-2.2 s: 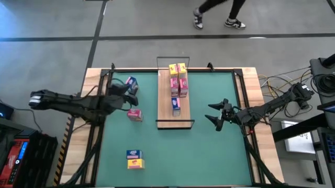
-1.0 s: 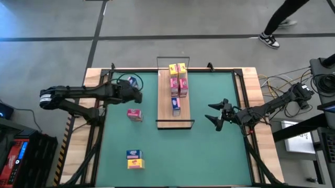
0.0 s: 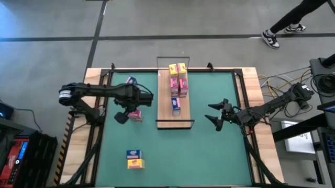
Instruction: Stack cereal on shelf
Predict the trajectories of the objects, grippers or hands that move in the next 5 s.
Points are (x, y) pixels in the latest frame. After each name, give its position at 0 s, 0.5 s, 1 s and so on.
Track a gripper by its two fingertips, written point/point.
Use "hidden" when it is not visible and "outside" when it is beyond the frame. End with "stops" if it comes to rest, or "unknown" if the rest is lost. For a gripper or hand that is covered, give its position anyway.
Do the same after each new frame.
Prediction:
pink cereal box: (135, 115) (135, 115) (135, 115) (137, 115) (141, 108) hidden (156, 87) (159, 88) (161, 89) stops
robot's left gripper: (127, 117)/(135, 107) (130, 120)/(136, 109) (132, 118)/(137, 108) (133, 116)/(136, 110) (137, 110)/(141, 106) (145, 94)/(150, 93) (152, 87)/(157, 87) (156, 88)/(161, 87) (158, 89)/(163, 88) stops

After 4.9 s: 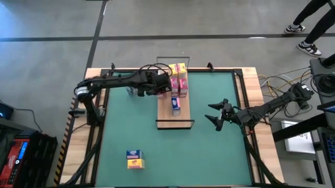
robot's left gripper: (157, 90)/(162, 90) (157, 90)/(163, 89) (159, 88)/(167, 87) (159, 86)/(167, 84) (159, 88)/(166, 86) (160, 88)/(166, 87) (159, 88)/(166, 86) (156, 87)/(167, 85) (152, 86)/(165, 84) (137, 90)/(151, 90) (127, 84)/(141, 85)

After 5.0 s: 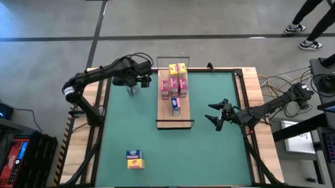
blue cereal box: (132, 86) (132, 86) (132, 86) (132, 87) (137, 91) (143, 100) (149, 106) (153, 106) (157, 106) (160, 107) (161, 107)
robot's left gripper: (127, 84)/(141, 85) (122, 83)/(135, 85) (124, 84)/(135, 85) (129, 86)/(134, 86) (134, 89)/(138, 89) (141, 100)/(145, 99) (146, 104)/(151, 104) (151, 105)/(155, 104) (155, 105)/(160, 105) (156, 106)/(161, 105) (156, 107)/(164, 105)

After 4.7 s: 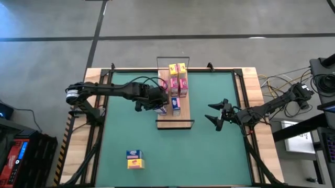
robot's left gripper: (157, 107)/(162, 105) (157, 106)/(166, 104) (159, 107)/(169, 105) (161, 107)/(171, 105) (162, 106)/(170, 105) (154, 103)/(163, 102) (137, 118)/(146, 116) (124, 134)/(134, 132) (123, 146)/(133, 143) (124, 152)/(134, 150) (123, 161)/(136, 161)

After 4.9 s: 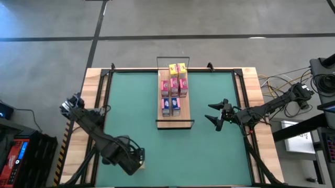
yellow cereal box: (136, 164) hidden hidden hidden hidden hidden hidden (148, 128) hidden (144, 85) (144, 83)
robot's left gripper: (124, 159)/(136, 158) (124, 164)/(138, 165) (126, 165)/(141, 166) (128, 166)/(144, 165) (131, 166)/(142, 164) (139, 161)/(149, 162) (139, 142)/(149, 144) (135, 117)/(146, 119) (135, 92)/(144, 93) (138, 84)/(147, 84) (140, 82)/(148, 82)

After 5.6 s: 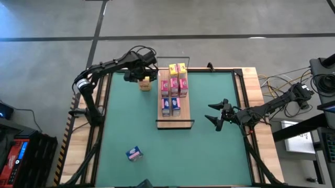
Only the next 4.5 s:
yellow cereal box: (144, 84) (144, 84) (144, 84) (144, 84) (145, 84) (145, 84) (150, 78) (154, 77) (157, 76) (159, 76)
robot's left gripper: (138, 82)/(150, 82) (136, 80)/(148, 83) (139, 74)/(143, 85) (142, 74)/(143, 85) (144, 78)/(145, 84) (144, 80)/(145, 83) (146, 74)/(150, 75) (149, 74)/(153, 74) (152, 74)/(156, 73) (154, 74)/(159, 73)

